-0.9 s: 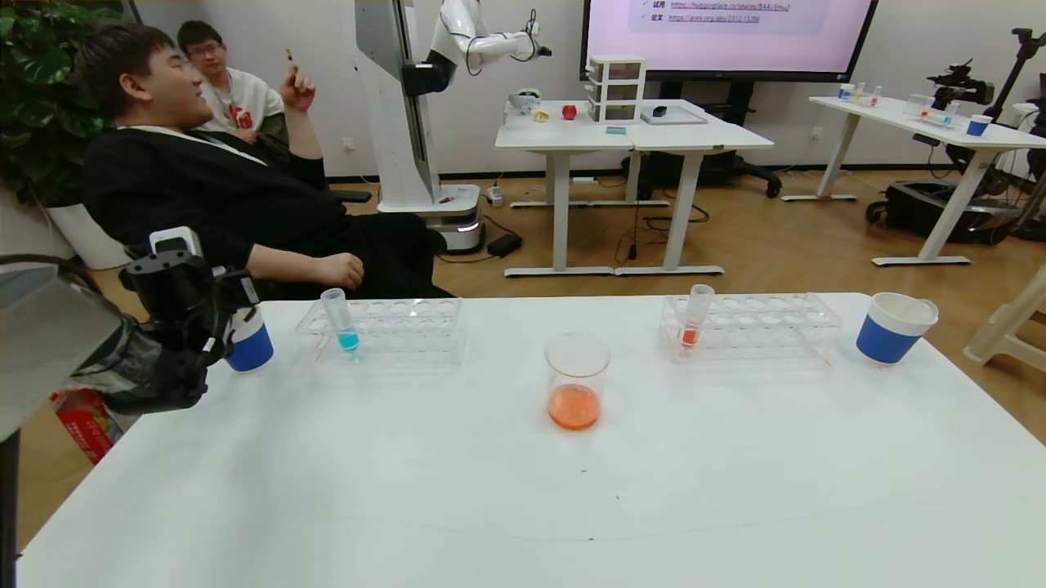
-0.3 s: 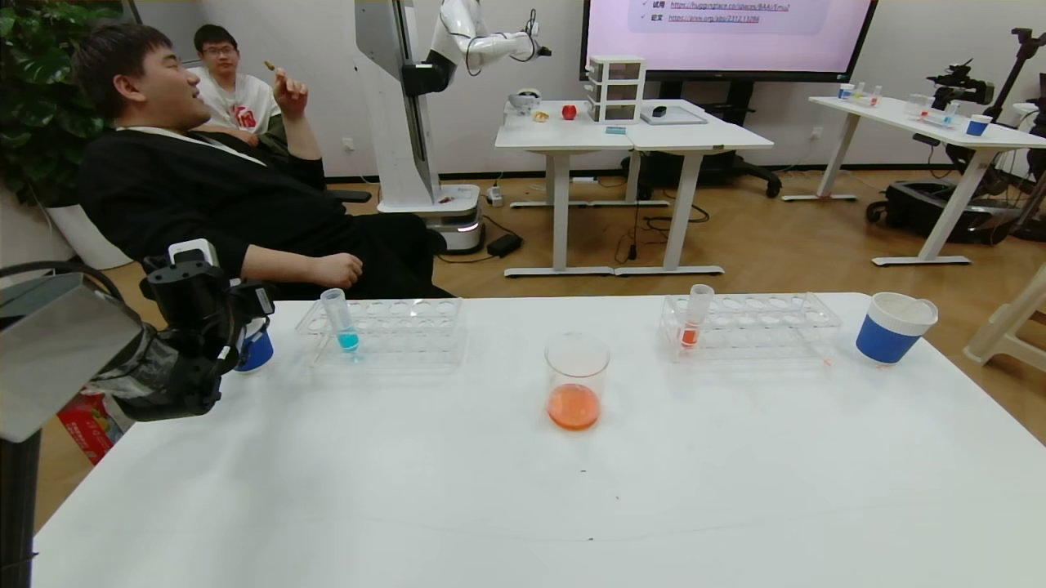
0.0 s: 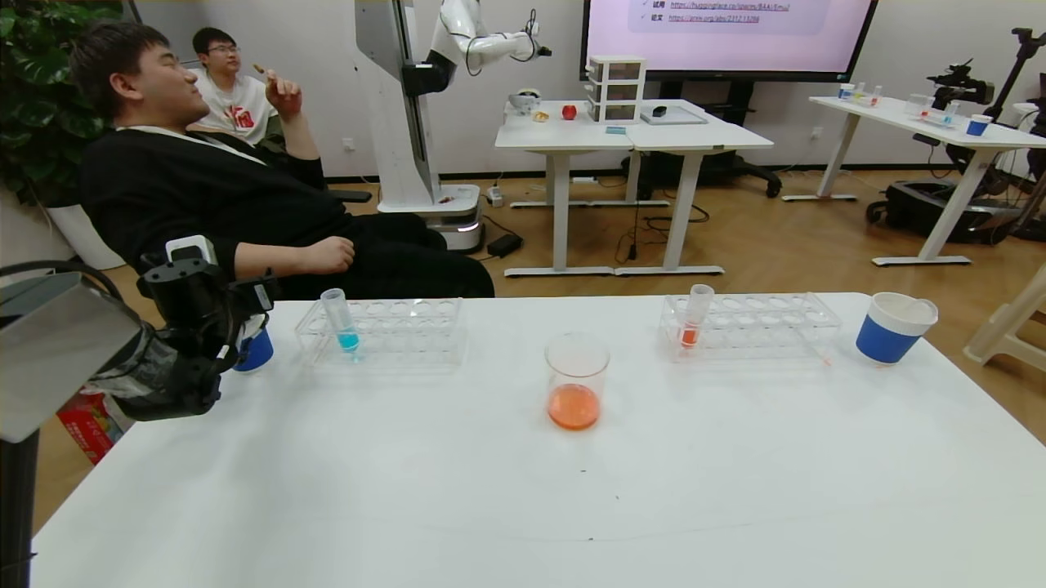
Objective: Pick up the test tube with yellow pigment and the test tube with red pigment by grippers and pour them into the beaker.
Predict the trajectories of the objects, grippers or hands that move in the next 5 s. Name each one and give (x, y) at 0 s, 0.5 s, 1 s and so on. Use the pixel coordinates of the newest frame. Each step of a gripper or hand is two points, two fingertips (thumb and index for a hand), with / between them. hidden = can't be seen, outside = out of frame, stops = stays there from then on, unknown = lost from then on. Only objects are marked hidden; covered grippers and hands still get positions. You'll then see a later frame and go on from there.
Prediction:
human hand on the left: (273, 83)/(266, 70) (276, 83)/(273, 70) (270, 85)/(268, 72) (265, 88)/(263, 76) (263, 89)/(261, 79) (270, 87)/(269, 78) (270, 88)/(267, 80) (261, 97)/(256, 91) (245, 111)/(235, 107) (241, 109)/(232, 104) (238, 108)/(228, 101)
robot's left gripper: (201, 289)/(268, 272) (215, 253)/(285, 238) (291, 197)/(365, 191) (243, 161)/(333, 158) (119, 150)/(236, 151) outside/(94, 183) outside outside outside stops

